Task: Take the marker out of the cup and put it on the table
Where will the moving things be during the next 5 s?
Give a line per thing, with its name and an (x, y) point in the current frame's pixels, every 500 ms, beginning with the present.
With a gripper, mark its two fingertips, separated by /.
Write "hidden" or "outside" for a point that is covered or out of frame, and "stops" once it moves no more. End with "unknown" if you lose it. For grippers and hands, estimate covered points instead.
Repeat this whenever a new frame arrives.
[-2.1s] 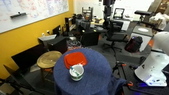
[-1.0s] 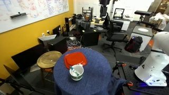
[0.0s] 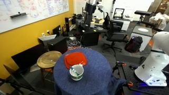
gripper: (84, 24)/(85, 28) (78, 29)/(78, 33) (73, 35)/(71, 39) (73, 41)/(70, 45) (73, 41)/(71, 46) (76, 48)/(73, 54) (77, 55)/(74, 61) (76, 60)/(72, 67) (75, 63)/(70, 70) stops

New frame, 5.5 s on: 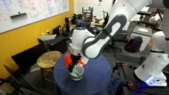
green and white marker: (74, 71) (74, 71) (74, 71) (74, 71) (74, 71) (74, 71) (74, 71) (74, 71) (74, 71) (75, 68) (76, 65)
gripper: (75, 65)/(71, 71) (77, 66)/(73, 72) (77, 67)/(74, 72) (77, 66)/(75, 71) (78, 66)/(75, 72) (78, 68)/(75, 73) (76, 69)/(73, 74) (75, 71)/(74, 74) (75, 72)/(74, 73) (75, 69)/(74, 70) (76, 65)/(74, 67)

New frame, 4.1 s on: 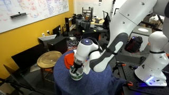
green and white marker: (74, 71) (75, 67) (76, 64) (77, 60) (81, 54) (86, 48) (91, 45) (94, 45) (95, 46) (96, 47) (94, 48)
gripper: (75, 71)/(74, 73) (75, 68)/(74, 69) (76, 64)/(75, 66) (77, 59)/(76, 61) (81, 53)/(79, 54) (87, 48)/(85, 48) (91, 46)/(90, 46) (94, 45)/(93, 45) (95, 46)/(94, 47) (96, 47)/(95, 48) (96, 48)/(95, 48)

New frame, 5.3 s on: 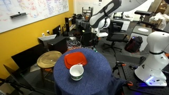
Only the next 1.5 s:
green and white marker: (94, 49) (92, 51) (90, 53) (88, 54)
gripper: (94, 49)/(93, 49) (91, 50)/(89, 50) (89, 49)/(88, 49) (89, 49)/(86, 50)

